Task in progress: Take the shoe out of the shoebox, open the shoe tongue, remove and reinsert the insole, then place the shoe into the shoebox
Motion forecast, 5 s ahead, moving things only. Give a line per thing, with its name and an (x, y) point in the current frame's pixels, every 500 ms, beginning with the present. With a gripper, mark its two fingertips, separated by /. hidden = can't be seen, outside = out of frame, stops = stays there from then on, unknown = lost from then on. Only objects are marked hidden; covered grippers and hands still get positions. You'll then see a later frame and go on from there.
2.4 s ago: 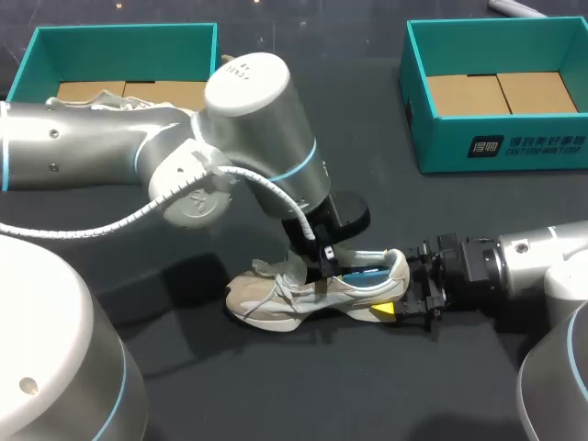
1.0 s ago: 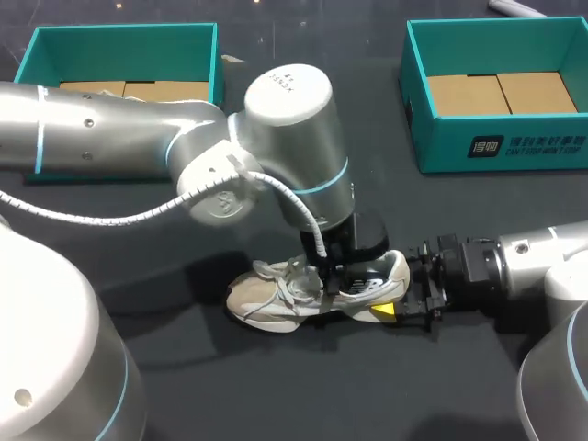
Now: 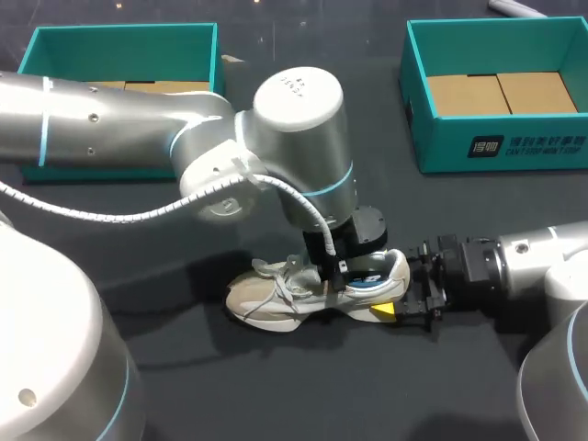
blue and black insole: (319, 291) (319, 285) (322, 277) (338, 269) (349, 267) (350, 268) (350, 267) (350, 267) (350, 266) (352, 261) (373, 241)
robot's left gripper: (339, 288)/(339, 290) (332, 276)/(332, 277) (340, 264)/(340, 265) (365, 246)/(365, 248) (380, 245)/(384, 263) (372, 246)/(379, 267) (365, 246)/(375, 269) (373, 246)/(383, 269) (379, 244)/(388, 264) (388, 254)/(389, 256) (407, 239)/(408, 242)

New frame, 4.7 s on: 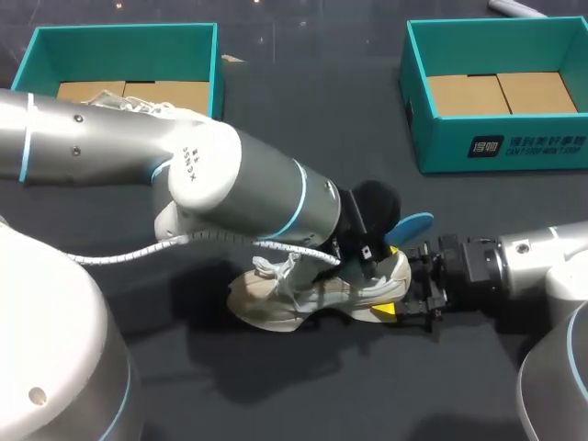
blue and black insole: (354, 258) (385, 230) (414, 202) (429, 180) (416, 163) (396, 148) (363, 142) (320, 141) (305, 180) (286, 211) (281, 218)
robot's left gripper: (393, 248)/(394, 251) (420, 230)/(421, 233) (463, 200)/(463, 202) (471, 178)/(471, 179) (474, 147)/(474, 149) (427, 143)/(427, 144) (403, 123)/(403, 125) (351, 126)/(351, 128) (336, 168)/(336, 170) (313, 191)/(313, 193) (307, 198)/(307, 199)

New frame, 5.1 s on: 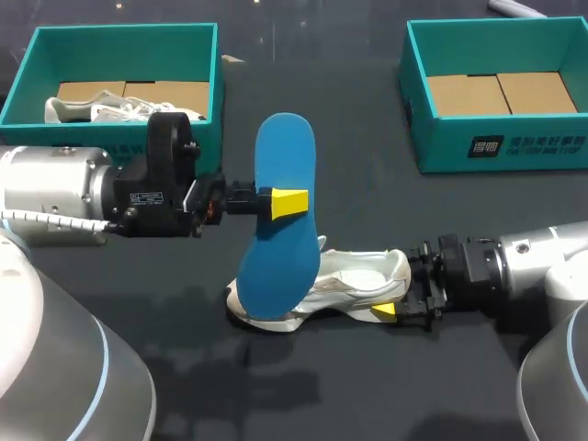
robot's right gripper: (372, 309)/(369, 272) (376, 311)/(375, 268) (397, 304)/(394, 261) (418, 287)/(414, 246) (420, 279)/(417, 242) (417, 277)/(414, 239) (403, 276)/(403, 236) (378, 270)/(378, 230) (357, 266)/(357, 231) (343, 270)/(343, 242) (339, 276)/(339, 255)

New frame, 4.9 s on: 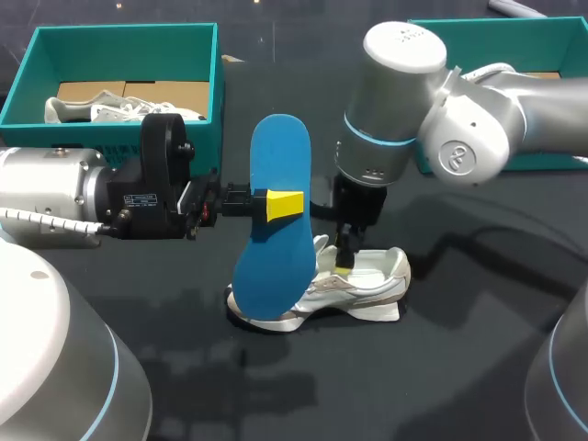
white and beige sneaker: (319, 290) (319, 290) (321, 289) (328, 269) (338, 261) (342, 254) (333, 261) (329, 265) (328, 269) (324, 273) (322, 276)
robot's right gripper: (339, 274)/(339, 253) (339, 283)/(340, 265) (340, 276)/(340, 274) (347, 267)/(347, 265) (364, 259)/(365, 258) (362, 260)/(363, 259) (350, 270)/(352, 269) (346, 278)/(348, 277) (344, 277)/(346, 277) (345, 287)/(347, 287) (344, 290)/(346, 290)

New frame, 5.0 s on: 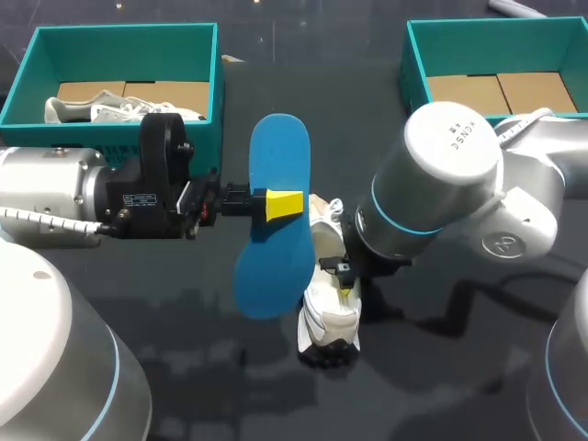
blue and black insole: (277, 220) (277, 220) (277, 220) (277, 220) (277, 220) (287, 188) (297, 156) (308, 142) (319, 135) (323, 134) (328, 139)
robot's left gripper: (302, 199)/(302, 200) (302, 199)/(302, 200) (302, 199)/(302, 200) (302, 199)/(302, 200) (302, 199)/(302, 200) (304, 180)/(304, 183) (315, 154)/(315, 157) (335, 144)/(335, 148) (349, 151)/(348, 154) (349, 162)/(349, 164) (349, 167)/(349, 169)
robot's right gripper: (344, 290)/(346, 290) (346, 294)/(348, 294) (345, 295)/(349, 294) (329, 289)/(366, 288) (350, 271)/(390, 269) (361, 259)/(393, 262) (388, 238)/(407, 245) (390, 221)/(407, 229) (402, 199)/(414, 204) (409, 172)/(413, 186) (403, 156)/(406, 173)

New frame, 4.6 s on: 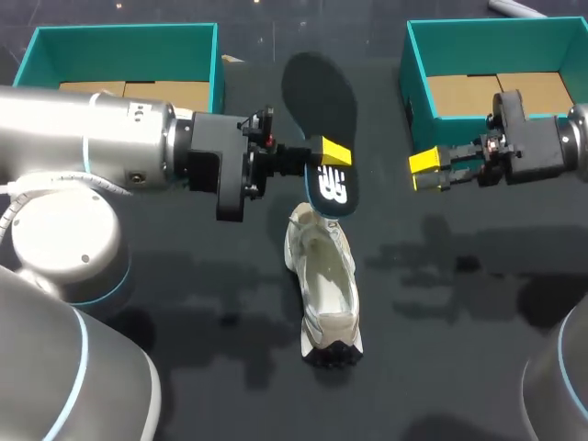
blue and black insole: (323, 134) (329, 141) (334, 147) (339, 153) (345, 155) (347, 155) (348, 154) (350, 161) (354, 181) (350, 187) (349, 198)
robot's left gripper: (349, 161)/(349, 163) (349, 171)/(348, 173) (358, 174)/(357, 176) (365, 181)/(365, 183) (372, 181)/(371, 182) (377, 178)/(377, 179) (377, 179)/(376, 181) (346, 160)/(336, 187) (301, 136)/(275, 173) (302, 100)/(268, 141) (322, 85)/(272, 116)
robot's right gripper: (408, 165)/(412, 181) (403, 147)/(405, 163) (388, 133)/(387, 154) (364, 129)/(365, 159) (357, 143)/(357, 157) (352, 145)/(352, 155) (350, 150)/(350, 151) (359, 158)/(359, 160) (355, 179)/(354, 180) (349, 185)/(349, 187) (351, 194)/(351, 195)

